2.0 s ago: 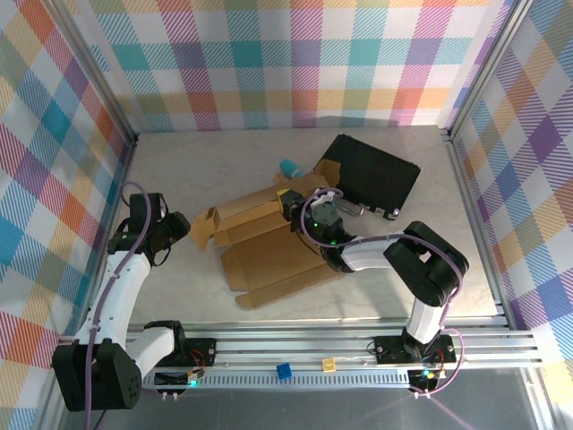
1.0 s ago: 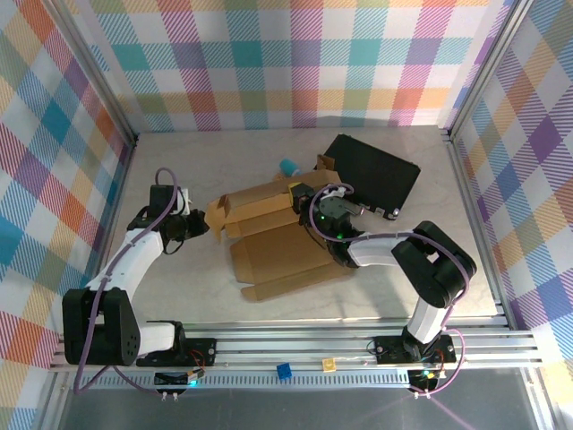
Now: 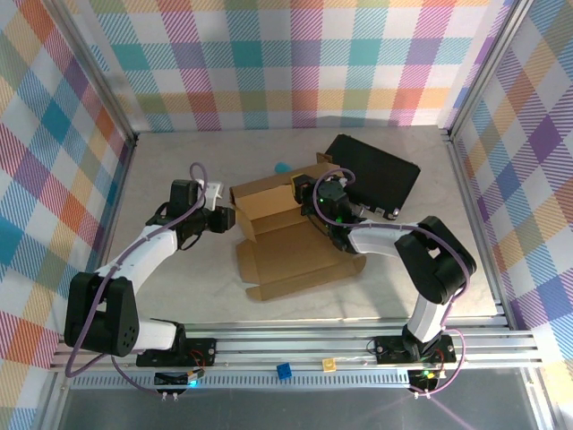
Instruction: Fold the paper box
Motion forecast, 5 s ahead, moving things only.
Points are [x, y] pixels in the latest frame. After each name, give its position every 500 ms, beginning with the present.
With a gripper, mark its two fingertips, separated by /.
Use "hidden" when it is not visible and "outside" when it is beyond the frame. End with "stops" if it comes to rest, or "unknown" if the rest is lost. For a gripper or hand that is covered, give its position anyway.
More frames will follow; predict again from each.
brown cardboard box: [295, 229] [298, 236] [298, 236] [297, 239] [297, 241] [295, 245] [295, 246] [295, 245] [294, 242] [283, 230] [270, 212]
blue toy microphone: [300, 186] [298, 185] [298, 185] [298, 185] [298, 185] [297, 185] [297, 185] [297, 185] [296, 182] [290, 177] [282, 174]
robot's left gripper: [226, 215]/[235, 216] [230, 213]/[241, 215] [230, 214]/[243, 217] [234, 219]/[246, 222] [235, 221]/[249, 224] [233, 226]/[245, 227] [231, 228]/[243, 227] [236, 223]/[240, 223] [240, 218]/[242, 217] [227, 215]/[229, 215] [206, 185]/[208, 184]
robot's right gripper: [293, 179]/[293, 179] [293, 181]/[293, 181] [293, 180]/[293, 180] [294, 182]/[294, 182] [296, 189]/[296, 189] [296, 195]/[296, 195] [298, 199]/[298, 199] [299, 199]/[299, 199] [301, 198]/[301, 198] [313, 183]/[317, 204] [344, 148]/[361, 165]

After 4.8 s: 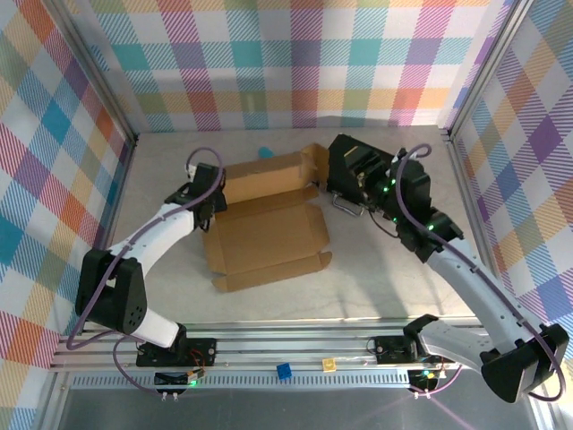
brown cardboard box: [268, 218] [274, 203] [272, 207] [270, 216] [270, 216] [270, 216] [269, 217] [270, 214] stops
robot's left gripper: [207, 199]/[209, 198] [210, 185]/[212, 185] [206, 194]/[208, 193] [205, 200]/[207, 200] [205, 200]/[207, 200] [205, 200]/[207, 199] [204, 199]/[206, 199] [204, 194]/[206, 194] stops
robot's right gripper: [348, 155]/[358, 175] [341, 139]/[359, 153] [336, 113]/[353, 127] [309, 133]/[321, 145] [294, 137]/[306, 148] [292, 142]/[295, 144] [308, 152]/[321, 166] [340, 192]/[345, 197] [322, 180]/[326, 184] [306, 185]/[311, 189] [306, 196]/[309, 197]

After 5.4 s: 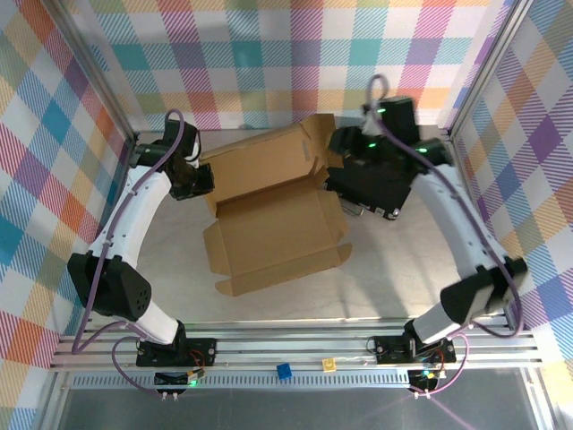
brown cardboard box: [273, 204] [276, 203] [277, 204] [275, 209] [274, 212] [277, 208] [280, 205] [283, 202] [286, 198] [289, 199] [291, 201]
robot's left gripper: [204, 190]/[206, 189] [207, 189]/[209, 189] [208, 190]/[210, 189] [209, 192]/[211, 192] [211, 195]/[212, 195] [211, 195]/[213, 194] [223, 187]/[225, 187] [244, 187]/[245, 187] [248, 191]/[249, 190] [247, 194]/[248, 193] [242, 191]/[244, 191]
robot's right gripper: [329, 144]/[342, 150] [344, 141]/[358, 141] [328, 141]/[338, 139] [335, 150]/[335, 150] [320, 163]/[320, 163] [304, 160]/[304, 159] [294, 146]/[323, 138] [370, 93]/[383, 98] [339, 121]/[349, 127] [323, 133]/[335, 132] [311, 148]/[326, 142]

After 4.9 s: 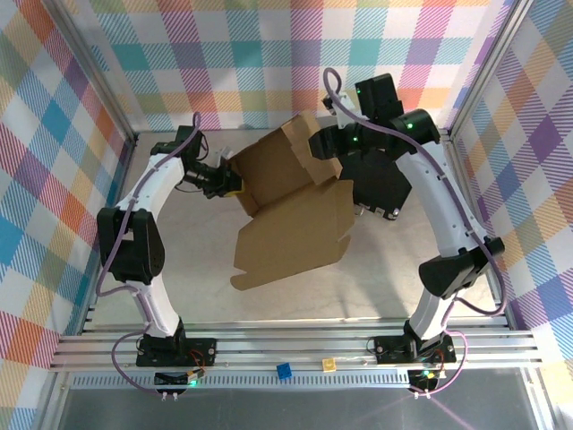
brown cardboard box: [290, 201] [294, 201] [299, 200] [305, 198] [307, 198] [307, 198] [305, 200] [299, 204] [298, 207] [294, 214] [284, 216]
robot's left gripper: [244, 191]/[245, 191] [239, 192]/[241, 192] [237, 192]/[238, 191] [241, 193]/[243, 192] [241, 193]/[243, 193] [241, 192]/[243, 192] [238, 193]/[239, 192] [234, 194]/[235, 193] [234, 196]/[235, 195] [230, 200]/[232, 200] [221, 209]/[228, 206]
robot's right gripper: [311, 147]/[325, 142] [309, 149]/[326, 140] [321, 142]/[327, 138] [333, 137]/[333, 136] [329, 141]/[336, 138] [335, 138]/[336, 137] [336, 138]/[337, 138] [332, 144]/[333, 144] [332, 147]/[333, 146] [328, 157]/[329, 157] [322, 172]/[323, 172]

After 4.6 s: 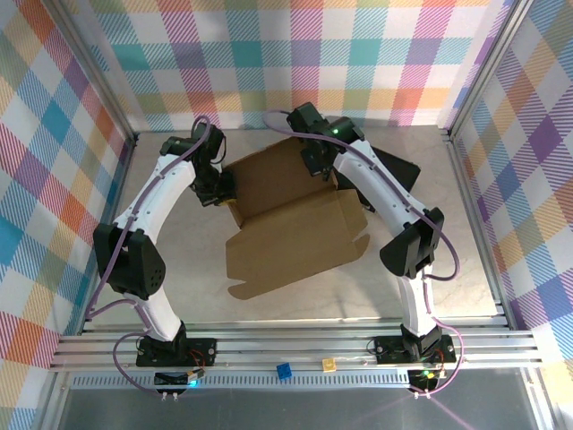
brown cardboard box: [293, 215] [281, 217] [270, 218] [266, 225] [272, 240] [274, 246] [273, 247] [273, 245] [273, 242] [272, 239] [269, 234]
robot's left gripper: [228, 201]/[230, 200] [218, 210]/[227, 206] [206, 202]/[218, 197] [194, 190]/[208, 184] [207, 215]/[219, 211] [215, 223]/[223, 221] [212, 228]/[220, 226] [220, 227]/[222, 227] [222, 229]/[224, 228] [224, 229]/[225, 229] [217, 214]/[229, 210]
robot's right gripper: [326, 159]/[328, 159] [321, 179]/[322, 178] [316, 207]/[317, 206] [312, 224]/[314, 224] [325, 227]/[326, 227] [319, 221]/[320, 221] [318, 225]/[319, 224] [317, 225]/[318, 225] [317, 226]/[318, 225] [317, 226]/[318, 226] [314, 222]/[315, 222]

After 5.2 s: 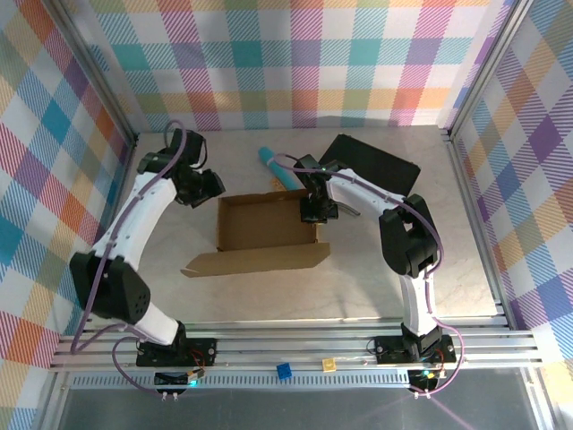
brown cardboard box: [265, 233] [261, 215] [271, 217] [271, 217] [265, 219] [253, 221] [269, 227] [273, 230] [274, 227] stops
blue toy microphone: [282, 174] [282, 173] [288, 168] stops
robot's left gripper: [207, 199]/[219, 193] [174, 196]/[187, 181] [194, 213]/[212, 193] [219, 217]/[238, 203] [223, 210]/[224, 210] [221, 191]/[222, 191] [246, 194]/[247, 195] [257, 193]/[257, 194] [259, 188]/[259, 189] [255, 172]/[262, 183] [186, 175]/[208, 176]
robot's right gripper: [314, 221]/[316, 221] [316, 229]/[317, 230] [318, 248]/[319, 249] [313, 248]/[314, 248] [301, 244]/[314, 258] [295, 195]/[317, 212] [324, 189]/[343, 187] [317, 185]/[329, 170] [315, 188]/[322, 179] [314, 185]/[314, 185] [321, 186]/[321, 186]

